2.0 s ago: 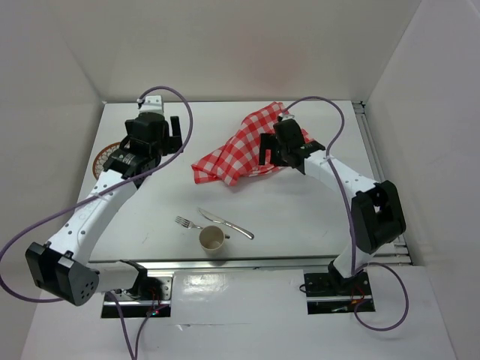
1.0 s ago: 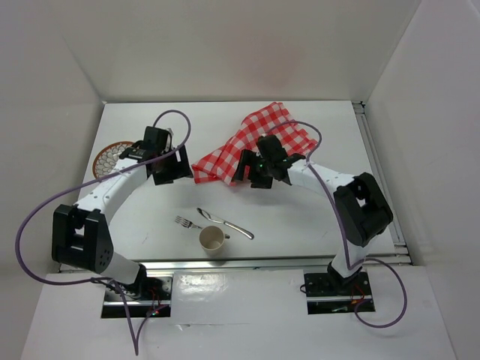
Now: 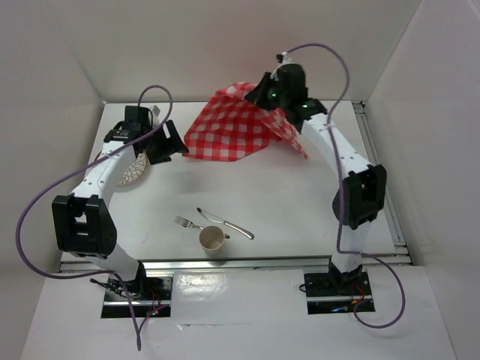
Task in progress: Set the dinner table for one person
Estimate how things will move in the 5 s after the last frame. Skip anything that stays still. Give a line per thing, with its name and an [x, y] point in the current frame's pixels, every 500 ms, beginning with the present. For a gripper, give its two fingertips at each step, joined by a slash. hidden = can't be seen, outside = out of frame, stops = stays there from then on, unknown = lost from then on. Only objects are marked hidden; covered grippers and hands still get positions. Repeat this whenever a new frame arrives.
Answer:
red checkered cloth: [241, 125] [278, 147] [292, 162] [292, 162] [292, 163] [279, 164] [275, 167] [260, 109] [245, 126] [250, 150] [250, 150]
robot's left gripper: [171, 159]/[188, 151] [178, 179]/[194, 168] [202, 160]/[218, 151] [209, 155]/[224, 146] [220, 147]/[220, 147] [202, 131]/[202, 131] [195, 156]/[195, 156] [179, 98]/[179, 98] [161, 160]/[173, 150] [162, 169]/[172, 161] [171, 196]/[188, 184]
robot's right gripper: [246, 98]/[246, 98] [295, 176]/[295, 176] [303, 185]/[316, 191] [307, 185]/[320, 193] [294, 208]/[310, 222] [288, 206]/[302, 221] [283, 210]/[291, 221] [301, 106]/[301, 106] [295, 160]/[301, 163] [307, 182]/[310, 185] [293, 189]/[299, 206]

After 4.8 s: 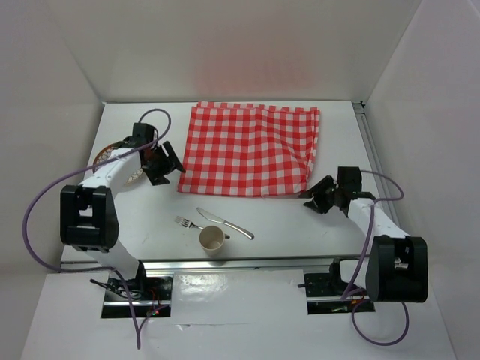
red checkered cloth: [250, 150] [250, 150] [251, 149] [250, 130] [243, 146] [240, 155] [240, 155] [235, 156] stops
robot's left gripper: [168, 182]/[184, 171] [178, 195]/[190, 186] [185, 186]/[185, 186] [181, 168]/[181, 168] [167, 145]/[167, 145] [152, 161]/[166, 151] [180, 179]/[180, 179] [178, 188]/[178, 188] [161, 147]/[171, 142] [111, 188]/[124, 168] [114, 191]/[124, 171]
robot's right gripper: [300, 195]/[305, 203] [295, 185]/[299, 202] [298, 181]/[299, 199] [306, 163]/[306, 163] [302, 164]/[302, 165] [307, 161]/[320, 173] [307, 184]/[307, 184] [300, 189]/[300, 189] [292, 169]/[299, 172] [287, 168]/[300, 174] [285, 171]/[300, 178]

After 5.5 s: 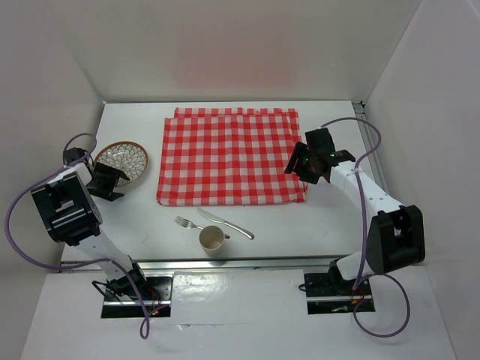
patterned plate with brown rim: [120, 164] [131, 156] [148, 129] [194, 129] [233, 148] [235, 153] stops
beige mug: [212, 239] [212, 239] [212, 239] [212, 239] [212, 239] [212, 239] [212, 239] [212, 239] [203, 229] [243, 166] [282, 114]
robot's left gripper: [122, 194]/[128, 179] [124, 176]/[124, 176] [120, 162]/[120, 162] [194, 140]/[194, 140] [214, 163]/[214, 163] [212, 162]/[224, 153] [198, 148]/[216, 139] [143, 126]/[162, 112] [141, 141]/[158, 127] [143, 146]/[160, 133] [154, 160]/[171, 148]
robot's right gripper: [286, 172]/[300, 178] [286, 171]/[301, 178] [286, 172]/[301, 178] [286, 172]/[301, 179] [290, 176]/[305, 183] [290, 178]/[305, 184] [268, 183]/[285, 184] [216, 232]/[233, 221] [217, 233]/[217, 233] [256, 130]/[257, 130] [295, 118]/[295, 118]

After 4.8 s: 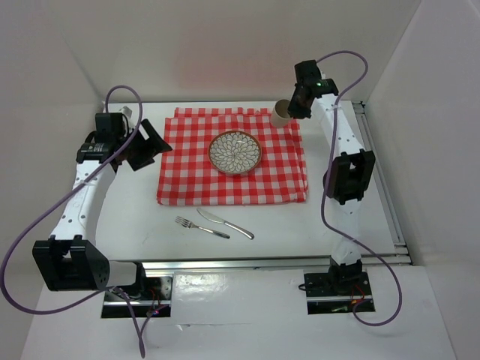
silver table knife: [226, 223] [226, 223] [226, 223] [226, 223] [226, 223] [226, 223] [226, 223] [226, 223] [229, 225] [241, 221] [256, 200]
robot's left gripper: [153, 160]/[170, 148] [161, 161]/[178, 150] [162, 163]/[180, 153] [161, 165]/[179, 155] [157, 166]/[178, 156] [157, 209]/[174, 199] [150, 215]/[167, 202] [151, 212]/[167, 198] [149, 218]/[166, 205] stops
robot's right gripper: [293, 116]/[293, 117] [293, 119]/[293, 119] [292, 119]/[292, 119] [284, 118]/[298, 124] [279, 92]/[301, 100] [235, 204]/[253, 193] [233, 233]/[246, 222] [228, 227]/[235, 221] [229, 226]/[231, 223] [243, 229]/[245, 226] [258, 206]/[261, 204]

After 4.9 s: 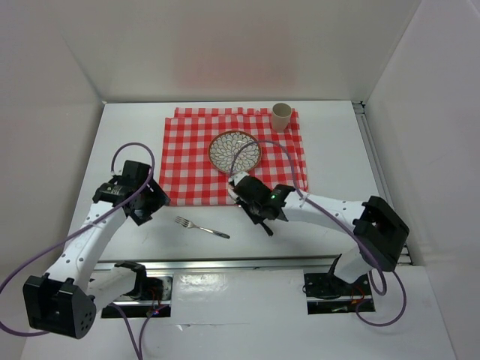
silver table knife: [250, 211] [273, 169] [284, 164] stops
silver fork: [202, 228] [202, 228] [202, 228] [202, 228] [202, 228] [202, 229] [197, 227] [193, 180] [195, 158] stops
robot's left gripper: [151, 217]/[167, 203] [159, 217]/[177, 207] [180, 223]/[198, 214] [190, 231]/[209, 221] [196, 235]/[208, 225] [204, 236]/[211, 229] [202, 233]/[202, 233] [187, 172]/[187, 172] [196, 159]/[196, 159] [193, 165]/[198, 165] [180, 144]/[200, 143]
robot's right gripper: [254, 215]/[256, 213] [274, 172]/[277, 172] [283, 169]/[286, 169] [276, 168]/[292, 169] [271, 153]/[292, 155] [272, 160]/[293, 161] [273, 162]/[294, 163] [273, 161]/[295, 163] [278, 164]/[300, 166] [279, 166]/[301, 167] [283, 164]/[308, 168]

